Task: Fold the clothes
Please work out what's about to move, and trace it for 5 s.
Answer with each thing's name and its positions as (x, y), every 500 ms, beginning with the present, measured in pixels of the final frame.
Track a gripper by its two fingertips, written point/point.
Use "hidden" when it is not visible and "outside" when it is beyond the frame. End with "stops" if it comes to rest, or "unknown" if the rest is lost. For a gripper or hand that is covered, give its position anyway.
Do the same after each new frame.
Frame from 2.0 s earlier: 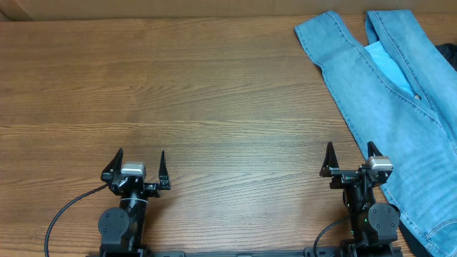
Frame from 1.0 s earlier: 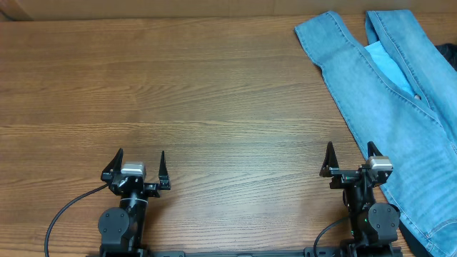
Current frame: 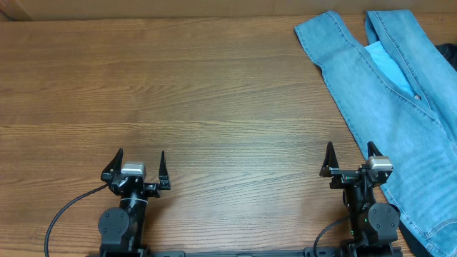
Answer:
blue denim jeans: (406, 114) (406, 114) (406, 114) (406, 114) (406, 114) (406, 114) (405, 114) (401, 115) (396, 116) (338, 123) (303, 124)
robot's left gripper: (123, 150)/(162, 152) (123, 150)/(162, 152) (124, 154)/(161, 154) (118, 141)/(157, 139) (125, 128)/(163, 125) (136, 134)/(170, 130) (137, 135)/(171, 130) (137, 135)/(171, 130) (137, 135)/(171, 130) (137, 135)/(171, 130) (147, 140)/(180, 134)
robot's right gripper: (330, 143)/(368, 143) (330, 143)/(367, 143) (338, 142)/(376, 147) (342, 124)/(383, 130) (339, 135)/(376, 145) (341, 145)/(376, 156) (359, 150)/(380, 157) (372, 155)/(372, 155) (356, 101)/(356, 101) (243, 102)/(244, 101) (261, 86)/(282, 84)

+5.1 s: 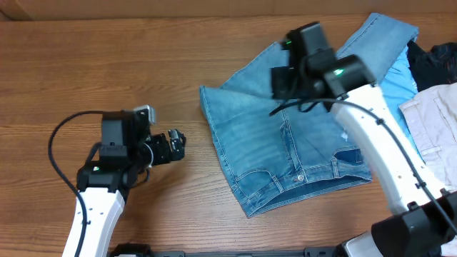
blue denim jeans: (296, 124) (296, 124) (296, 124) (266, 119) (236, 114) (164, 99) (164, 99) (164, 99) (146, 118) (141, 123) (141, 123)
robot's left gripper: (154, 147)/(185, 140) (203, 184)/(230, 168) (231, 198)/(257, 180) (248, 183)/(249, 183) (135, 109)/(135, 109) (73, 127)/(95, 96) (96, 152)/(121, 128) (111, 161)/(125, 148) (65, 190)/(77, 168) (72, 165)/(86, 139) (84, 162)/(101, 137)
robot's right gripper: (276, 85)/(297, 84) (317, 87)/(339, 92) (320, 91)/(342, 96) (320, 91)/(342, 97) (322, 91)/(344, 96) (322, 91)/(345, 96) (320, 88)/(346, 94) (320, 89)/(346, 95) (316, 88)/(345, 95) (274, 84)/(297, 87) (235, 82)/(253, 83)

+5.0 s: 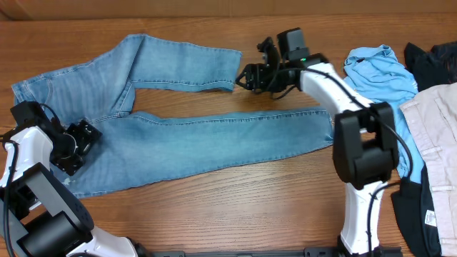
blue denim jeans: (141, 123) (147, 121) (153, 120) (163, 119) (172, 118) (180, 118) (180, 118) (180, 118) (180, 118) (180, 114) (180, 108)
robot's left gripper: (84, 162)/(101, 137) (85, 165)/(103, 140) (84, 165)/(102, 140) (84, 165)/(102, 140) (83, 167)/(102, 141) (79, 154)/(90, 140) (95, 163)/(96, 162) (78, 145)/(78, 144) (80, 157)/(81, 156) (95, 172)/(97, 170) (88, 146)/(92, 141)
robot's right gripper: (235, 82)/(253, 83) (224, 82)/(232, 82) (280, 63)/(280, 63) (306, 50)/(335, 52) (312, 82)/(348, 84) (341, 93)/(377, 102) (337, 93)/(373, 105) stops

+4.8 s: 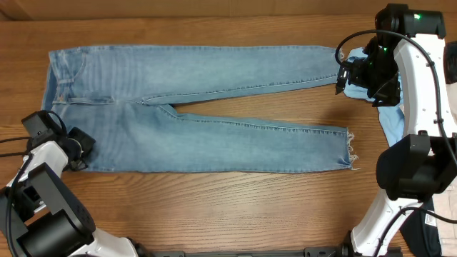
robot's left gripper: (86, 148)/(88, 145) (81, 151)/(96, 135) (70, 136)/(94, 118) (79, 144)/(107, 129) (79, 172)/(111, 147) (48, 185)/(65, 153) (49, 179)/(60, 155) (57, 161)/(58, 160) (63, 161)/(63, 161) (57, 157)/(57, 157) (61, 161)/(61, 161)
robot's right gripper: (337, 93)/(373, 105) (337, 92)/(373, 103) (367, 78)/(404, 96) (364, 84)/(400, 102) (340, 130)/(368, 149) (330, 147)/(355, 169) (330, 149)/(355, 172) (330, 150)/(354, 172) (329, 156)/(354, 181) (330, 158)/(343, 175) (340, 160)/(340, 160)

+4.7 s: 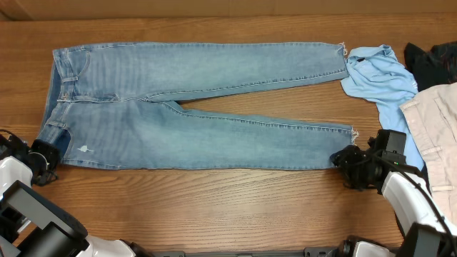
blue denim jeans: (180, 106) (187, 107) (193, 107) (208, 120) (209, 127) (201, 128) (192, 127) (191, 126) (190, 126) (188, 125) (186, 125)
robot's left gripper: (57, 157)/(57, 157) (68, 170)/(68, 170) (45, 155)/(45, 155) (36, 162)/(36, 162) (41, 167)/(42, 167) (51, 159)/(51, 159) (61, 148)/(61, 148) (65, 152)/(65, 152) (65, 151)/(65, 151) (64, 152)/(64, 152) (48, 163)/(62, 144)
robot's right gripper: (332, 157)/(342, 170) (344, 161)/(345, 161) (395, 122)/(395, 122) (434, 126)/(435, 126) (426, 94)/(426, 94) (382, 58)/(382, 58) (356, 46)/(356, 46) (348, 40)/(349, 40) (340, 45)/(340, 45) (328, 31)/(334, 33) (318, 40)/(337, 44)

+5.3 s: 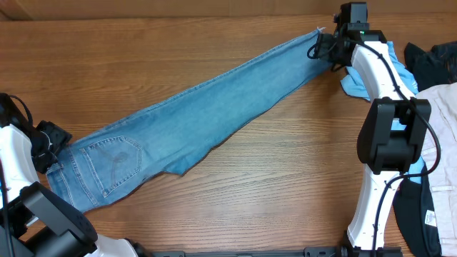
blue denim jeans: (186, 125) (186, 125) (186, 125) (186, 125) (182, 124) (174, 121) stops
robot's left gripper: (52, 162)/(66, 142) (52, 145)/(53, 143) (74, 155)/(74, 154) (83, 160)/(84, 160) (74, 160)/(76, 158) (33, 142)/(53, 121) (67, 183)/(92, 155) (89, 177)/(105, 160) (61, 156)/(85, 129) (79, 158)/(101, 131) (80, 159)/(102, 132)
robot's right gripper: (318, 52)/(338, 56) (320, 70)/(342, 75) (320, 80)/(343, 86) (320, 87)/(343, 93) (319, 95)/(345, 101) (317, 99)/(344, 106) (316, 98)/(343, 105) (316, 97)/(343, 104) (309, 75)/(335, 82) (306, 69)/(330, 74) (320, 78)/(321, 79)

